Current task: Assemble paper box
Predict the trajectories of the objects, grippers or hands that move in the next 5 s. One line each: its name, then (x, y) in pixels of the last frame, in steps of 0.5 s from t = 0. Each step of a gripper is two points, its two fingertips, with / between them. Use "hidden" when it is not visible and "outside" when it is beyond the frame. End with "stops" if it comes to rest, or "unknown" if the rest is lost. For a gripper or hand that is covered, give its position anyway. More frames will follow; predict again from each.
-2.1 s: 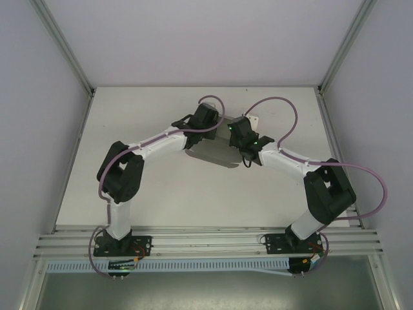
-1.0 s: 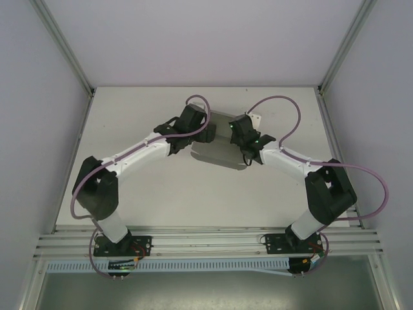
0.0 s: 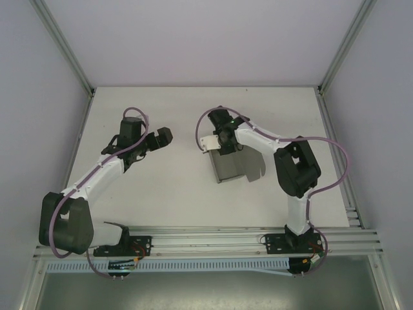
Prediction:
grey cardboard box: (234, 162) (223, 165) (223, 163) (222, 163) (217, 168) (216, 167) (213, 161) (212, 157) (214, 157) (212, 153) (209, 146)
robot's left gripper: (149, 138)/(168, 131) (145, 143)/(163, 134) (146, 142)/(164, 134) (152, 138)/(170, 132) (152, 138)/(170, 132) (153, 136)/(171, 131) (168, 132)/(182, 137) (186, 139)/(193, 146) (190, 141)/(194, 146) (192, 142)/(192, 142) (186, 128)/(186, 128)
robot's right gripper: (219, 145)/(219, 144) (207, 160)/(202, 156) (206, 137)/(202, 113) (251, 148)/(273, 147) (245, 153)/(266, 150) (234, 166)/(240, 163) (230, 156)/(231, 155) (226, 139)/(226, 139) (227, 139)/(227, 139) (231, 142)/(230, 137) (225, 126)/(225, 126)

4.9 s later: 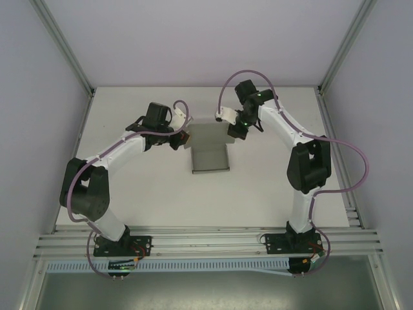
grey cardboard box: (210, 148) (206, 137) (204, 130) (202, 134) (198, 146) (195, 150) (196, 152) (199, 156) (199, 157) (198, 157) (205, 154)
robot's left gripper: (188, 134)/(188, 134) (187, 116)/(187, 116) (190, 115)/(190, 115) (191, 125)/(191, 125) (179, 138)/(198, 137) (162, 138)/(180, 129) (178, 147)/(188, 141) (179, 149)/(184, 147) (183, 148)/(183, 148) (182, 150)/(182, 149) (178, 143)/(190, 142)
robot's right gripper: (228, 132)/(229, 132) (219, 115)/(220, 115) (219, 119)/(219, 119) (219, 128)/(219, 128) (215, 137)/(215, 137) (212, 140)/(212, 140) (209, 149)/(219, 145) (218, 146)/(239, 142) (211, 145)/(229, 145) (203, 151)/(214, 153) (206, 144)/(211, 147)

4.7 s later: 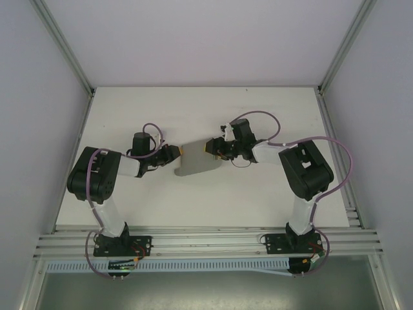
grey cardboard box: (198, 157) (209, 152) (220, 147) (224, 143) (224, 142) (224, 142) (212, 154) stops
robot's left gripper: (182, 150)/(183, 150) (188, 127)/(204, 136) (208, 133)/(219, 156) (213, 131)/(218, 155) (210, 132)/(212, 148) (210, 133)/(211, 143) (201, 145)/(201, 157) (201, 151)/(201, 160) (201, 153)/(201, 161) (201, 152)/(202, 160) (203, 150)/(204, 158)
robot's right gripper: (204, 149)/(210, 151) (215, 140)/(220, 143) (229, 136)/(234, 143) (228, 137)/(232, 145) (231, 133)/(234, 142) (235, 124)/(243, 145) (262, 111)/(281, 114) (232, 143)/(245, 130) (227, 147)/(233, 139) (229, 146)/(229, 146) (229, 142)/(229, 142)

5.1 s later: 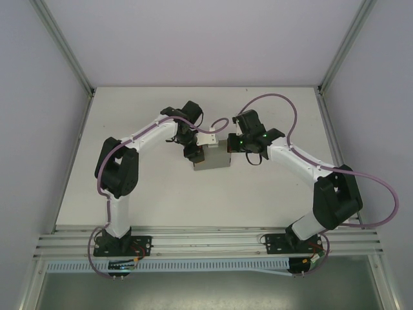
robot's left gripper: (203, 150)/(204, 158) (203, 149)/(205, 158) (203, 143)/(208, 161) (189, 134)/(199, 150) (183, 146)/(186, 149) (186, 146)/(186, 146) (189, 146)/(189, 146) (192, 147)/(192, 147) (192, 147)/(192, 147) (196, 153)/(196, 153) (198, 154)/(198, 154)
robot's right gripper: (229, 142)/(229, 142) (229, 143)/(229, 143) (226, 146)/(226, 146) (226, 147)/(226, 147) (224, 146)/(224, 146) (224, 146)/(224, 146) (226, 148)/(226, 148) (228, 149)/(228, 149) (228, 149)/(228, 149) (231, 153)/(231, 153) (226, 156)/(236, 155)

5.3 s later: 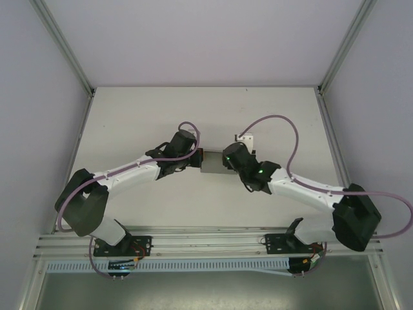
robot's left gripper: (202, 155)/(202, 155) (202, 154)/(202, 154) (193, 163)/(205, 167) (189, 158)/(210, 161) (195, 158)/(205, 157) (203, 160)/(203, 160) (200, 157)/(206, 158) (186, 137)/(206, 139) (147, 149)/(169, 146) (138, 155)/(160, 150) (137, 153)/(160, 148)
robot's right gripper: (227, 150)/(242, 150) (236, 148)/(249, 150) (235, 152)/(246, 155) (235, 152)/(244, 156) (234, 152)/(243, 155) (236, 152)/(239, 153) (236, 151)/(239, 151) (224, 142)/(243, 137) (219, 169)/(219, 145) (220, 171)/(216, 154) (219, 160)/(218, 151)

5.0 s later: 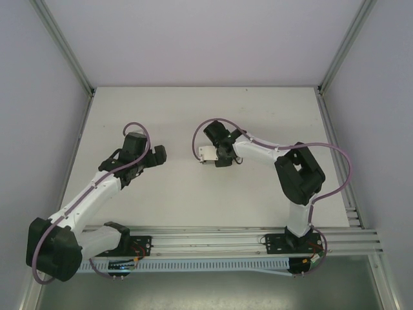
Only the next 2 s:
grey cardboard box: (217, 154) (220, 143) (223, 147) stops
robot's left gripper: (137, 153)/(160, 148) (136, 154)/(159, 148) (138, 153)/(160, 148) (129, 139)/(152, 135) (116, 145)/(139, 143)
robot's right gripper: (220, 160)/(218, 151) (222, 142)/(223, 134) (218, 157)/(221, 137) (219, 149)/(230, 128) (270, 147)/(293, 144)

